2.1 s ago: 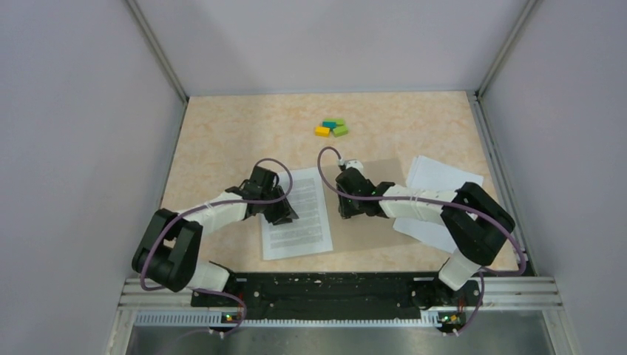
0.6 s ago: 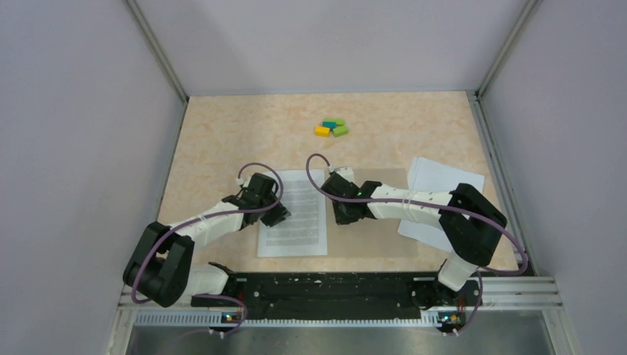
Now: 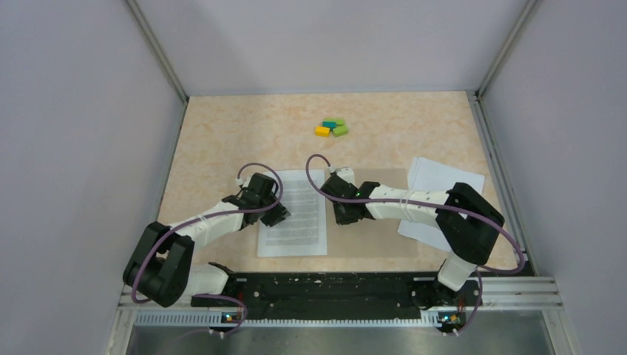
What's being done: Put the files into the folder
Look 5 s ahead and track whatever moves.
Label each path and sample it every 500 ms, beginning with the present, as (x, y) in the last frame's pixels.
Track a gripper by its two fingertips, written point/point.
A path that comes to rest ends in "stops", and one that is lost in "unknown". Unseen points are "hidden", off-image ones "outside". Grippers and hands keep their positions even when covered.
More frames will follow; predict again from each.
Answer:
robot's left gripper: (283, 217)/(288, 214) (284, 217)/(288, 214) (284, 217)/(288, 214) (284, 217)/(288, 213) (283, 216)/(287, 212) (283, 216)/(287, 212) (283, 216)/(287, 212) (284, 215)/(287, 211) (281, 213)/(287, 209) (281, 202)/(289, 197) (279, 202)/(287, 197)
robot's right gripper: (342, 219)/(343, 219) (341, 220)/(343, 219) (341, 220)/(343, 219) (342, 220)/(344, 219) (343, 220)/(345, 219) (344, 219)/(345, 219) (345, 218)/(346, 218) (345, 216)/(346, 216) (348, 194)/(356, 193) (346, 205)/(347, 205) (336, 210)/(337, 210)

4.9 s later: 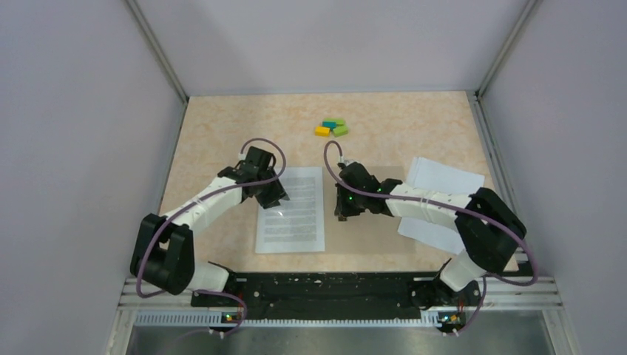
brown folder with metal clip and printed page: (335, 209) (335, 208) (335, 208) (335, 208) (328, 209) (312, 210) (302, 211) stops
robot's left gripper: (280, 203)/(288, 198) (278, 201)/(286, 196) (280, 199)/(290, 194) (328, 171)/(343, 168) (353, 191)/(368, 190) (326, 194)/(341, 193) (329, 183)/(344, 183) (383, 171)/(399, 173) (389, 175)/(406, 177) (390, 178)/(408, 179) (399, 191)/(415, 192)
robot's right gripper: (336, 212)/(337, 212) (333, 191)/(333, 191) (331, 186)/(333, 186) (373, 154)/(394, 161) (391, 176)/(413, 186) (402, 178)/(424, 190) (453, 179)/(471, 202) (467, 196)/(481, 222) (463, 185)/(478, 209) (453, 180)/(469, 203) (447, 179)/(464, 200)

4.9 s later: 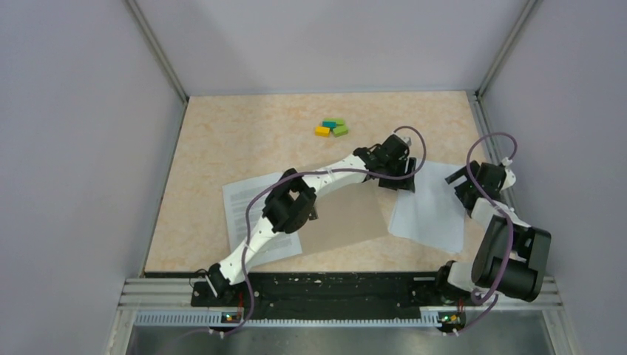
stack of white paper sheets: (430, 205) (429, 201) (426, 199) (409, 196) (368, 154) (365, 150) (362, 151) (362, 151) (362, 154) (366, 174) (370, 193)
robot's left gripper: (397, 190)/(413, 192) (402, 192)/(417, 193) (402, 192)/(415, 193) (397, 193)/(397, 193) (358, 151)/(358, 151) (348, 147)/(348, 147) (344, 149)/(344, 149) (342, 145)/(342, 145) (338, 151)/(341, 151) (312, 176)/(325, 174) (348, 191)/(348, 191)
robot's right gripper: (449, 180)/(466, 202) (442, 174)/(459, 195) (431, 171)/(449, 190) (418, 172)/(435, 189) (390, 158)/(404, 169) (375, 131)/(383, 130) (376, 137)/(378, 134) (373, 148)/(375, 146) (368, 148)/(368, 148) (376, 183)/(376, 183) (389, 194)/(389, 194)

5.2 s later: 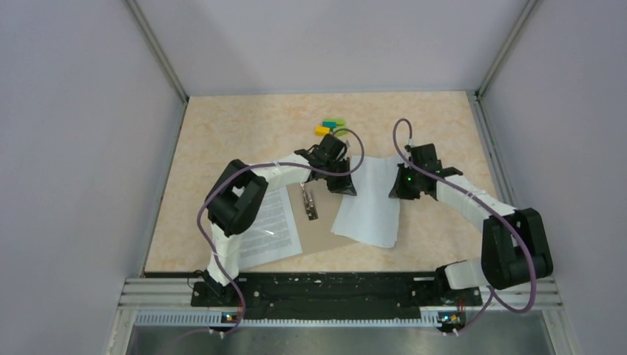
stack of white paper sheets: (371, 201) (369, 197) (361, 189) (346, 176) (347, 187) (345, 196) (346, 201) (348, 204) (350, 203) stops
robot's left gripper: (356, 193)/(356, 193) (360, 193)/(360, 193) (328, 181)/(332, 181) (289, 187)/(290, 187) (296, 195)/(296, 195) (300, 195)/(300, 195) (305, 191)/(305, 191) (309, 190)/(309, 190) stops
robot's right gripper: (390, 195)/(390, 195) (373, 189)/(374, 189) (370, 184)/(371, 184) (350, 172)/(351, 172) (362, 183)/(362, 183) (360, 188)/(361, 189) (362, 196)/(362, 196) (362, 197)/(362, 197) (365, 194)/(369, 194) (364, 190)/(381, 191) (358, 181)/(376, 184)

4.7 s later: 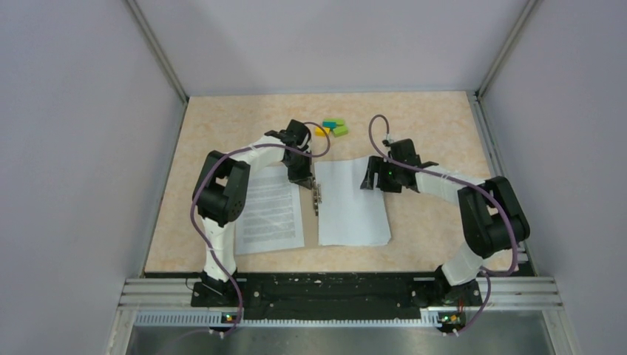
robot's left gripper: (311, 187)/(311, 187) (311, 186)/(311, 186) (309, 178)/(309, 178) (310, 173)/(310, 173) (311, 172)/(311, 172) (308, 171)/(312, 171) (298, 188)/(299, 188) (313, 218)/(313, 218) stops
robot's right gripper: (361, 187)/(379, 189) (358, 180)/(377, 184) (364, 175)/(384, 181) (363, 168)/(384, 174) (357, 171)/(378, 175) (358, 175)/(380, 179) (369, 200)/(392, 204) (369, 212)/(392, 216) (363, 215)/(386, 218) stops

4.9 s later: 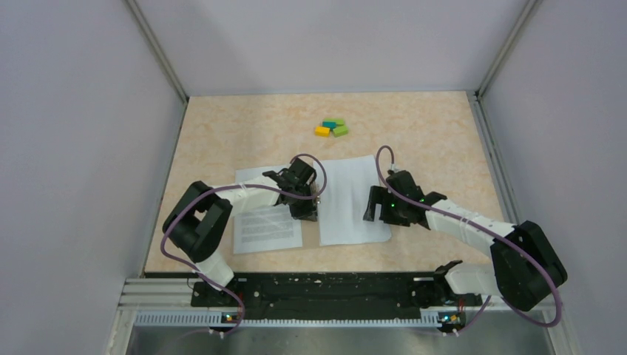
robot's right gripper: (365, 218)/(388, 221) (364, 218)/(387, 222) (364, 221)/(387, 223) (364, 220)/(387, 223) (366, 220)/(390, 223) (365, 228)/(389, 232) (363, 229)/(386, 233) (366, 230)/(390, 233) (367, 231)/(392, 234) (365, 231)/(390, 234) (367, 226)/(393, 228)

